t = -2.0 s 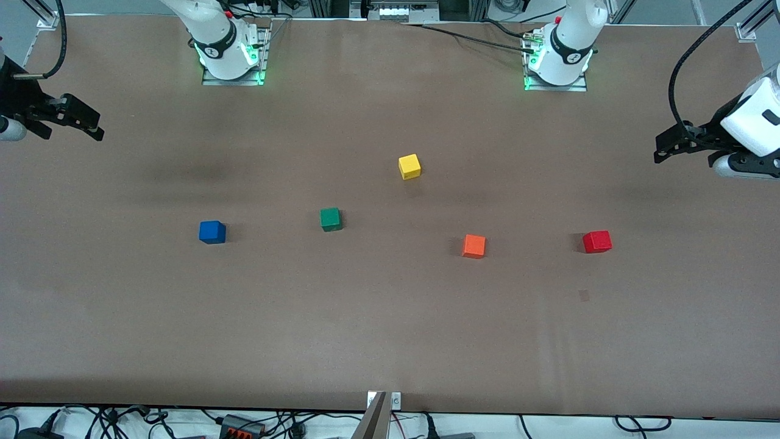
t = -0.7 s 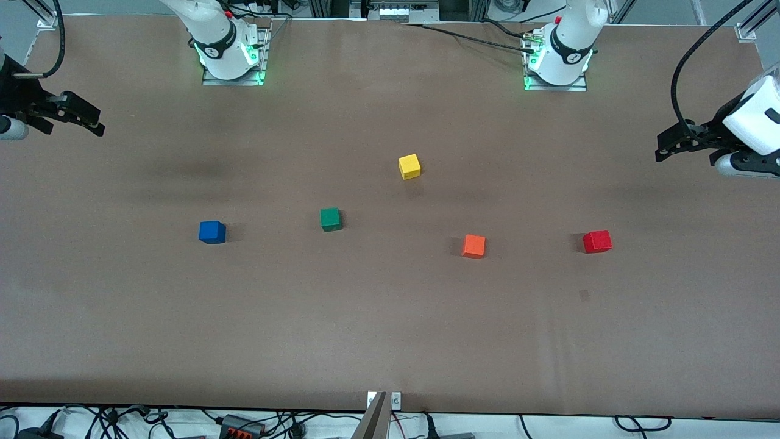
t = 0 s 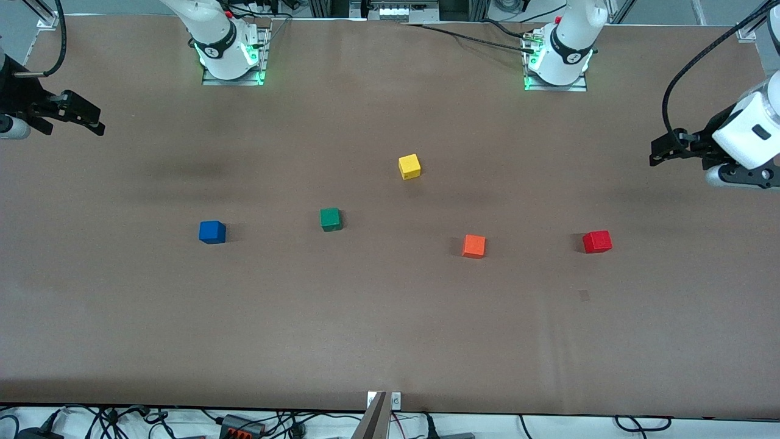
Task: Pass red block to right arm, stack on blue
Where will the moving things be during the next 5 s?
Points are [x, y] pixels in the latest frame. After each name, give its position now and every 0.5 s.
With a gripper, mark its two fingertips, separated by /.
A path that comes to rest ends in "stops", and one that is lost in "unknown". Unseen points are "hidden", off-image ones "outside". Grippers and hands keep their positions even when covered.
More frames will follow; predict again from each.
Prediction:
red block: [597, 241] [597, 241] [597, 241] [597, 241] [597, 241] [598, 242] [603, 246] [598, 245] [539, 221] [481, 197] [422, 180]
robot's left gripper: [652, 162]/[700, 165] [643, 177]/[689, 180] [634, 211]/[674, 211] [602, 234]/[637, 234] [586, 240]/[618, 241] [584, 242]/[611, 244] [592, 247]/[610, 248] [602, 246]/[622, 256] [564, 231]/[580, 247] [489, 195]/[498, 216] [414, 162]/[416, 188]
robot's right gripper: [53, 131]/[101, 132] [53, 131]/[101, 132] [57, 133]/[104, 133] [64, 139]/[110, 139] [88, 149]/[132, 148] [132, 157]/[171, 152] [194, 172]/[226, 166] [226, 174]/[256, 168] [269, 176]/[288, 174] [294, 189]/[301, 187] [310, 201]/[306, 197]

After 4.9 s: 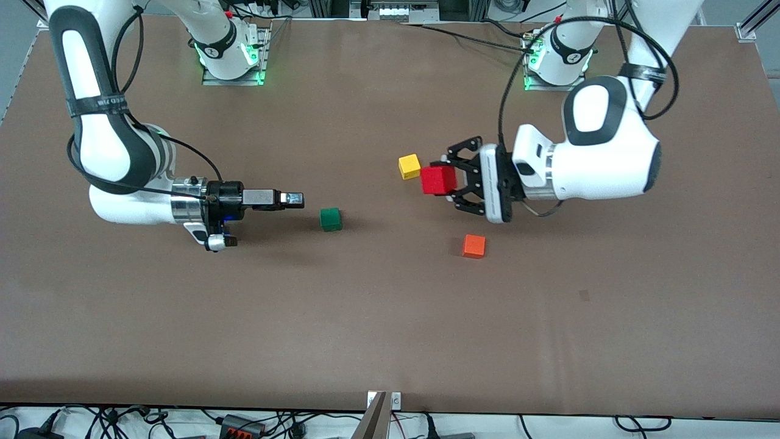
red block: [438, 179] [384, 180] [358, 182] [345, 185] [340, 186] [338, 188] [338, 189] [334, 190] [311, 193] [247, 202] [192, 210]
robot's left gripper: [431, 166]/[435, 191] [378, 169]/[379, 196] [354, 173]/[357, 199] [339, 174]/[342, 200] [331, 178]/[335, 203] [331, 179]/[335, 204] [331, 179]/[335, 205] [336, 174]/[344, 216] [366, 188]/[374, 235] [412, 190]/[412, 237] [457, 187]/[455, 230]
robot's right gripper: [305, 202]/[304, 198] [314, 197]/[307, 194] [325, 192]/[317, 192] [335, 189]/[323, 187] [348, 183]/[337, 179] [348, 188]/[337, 185] [351, 186]/[344, 184] [350, 187]/[344, 184] [321, 194]/[321, 188] [244, 200]/[255, 192] [178, 216]/[198, 208]

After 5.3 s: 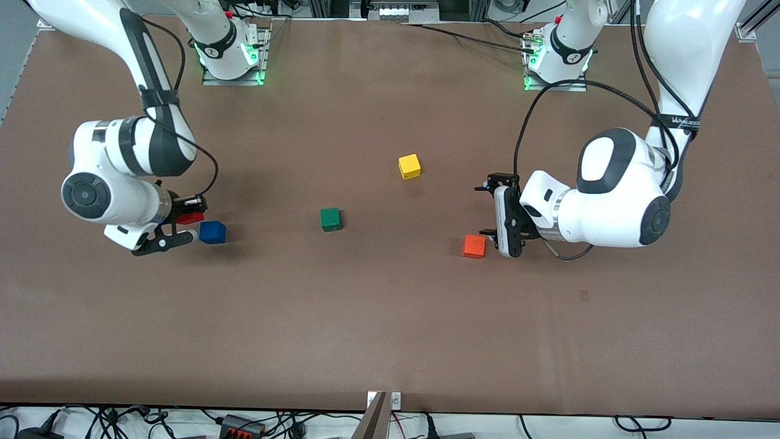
red block: [189, 213] [204, 221] [199, 221] [197, 224] [201, 226] stops
robot's left gripper: [477, 190]/[480, 229] [527, 201]/[539, 235] [551, 213]/[581, 237] [576, 204]/[620, 214] [617, 189]/[666, 193] [652, 167]/[702, 174] [651, 163]/[700, 169] stops
robot's right gripper: [178, 214]/[199, 209] [194, 212]/[214, 211] [187, 217]/[208, 218] [185, 222]/[206, 224] [189, 224]/[209, 224] [190, 226]/[210, 225] [192, 227]/[212, 227] [193, 229]/[214, 229] [194, 230]/[214, 229] [182, 228]/[216, 228] [149, 222]/[189, 223]

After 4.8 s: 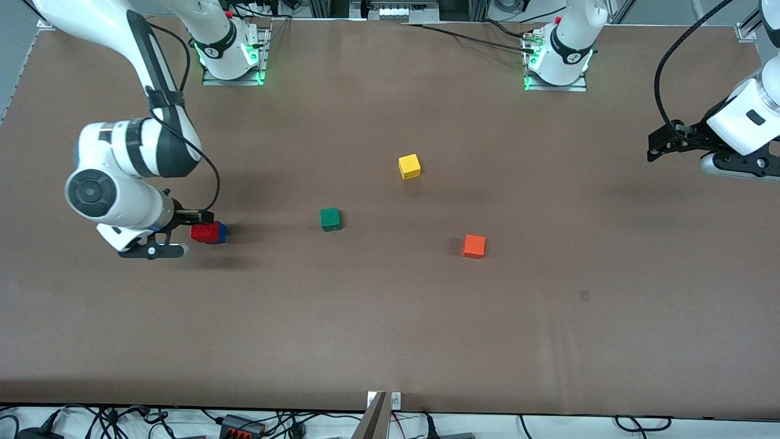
robot's right gripper: [167, 222]/[205, 222] [120, 221]/[163, 224] [94, 217]/[137, 222] [28, 201]/[75, 209] [31, 183]/[81, 189] [50, 164]/[98, 167] [51, 159]/[98, 162] [49, 160]/[96, 162] [50, 159]/[98, 161] [54, 155]/[101, 157] [60, 156]/[107, 158]

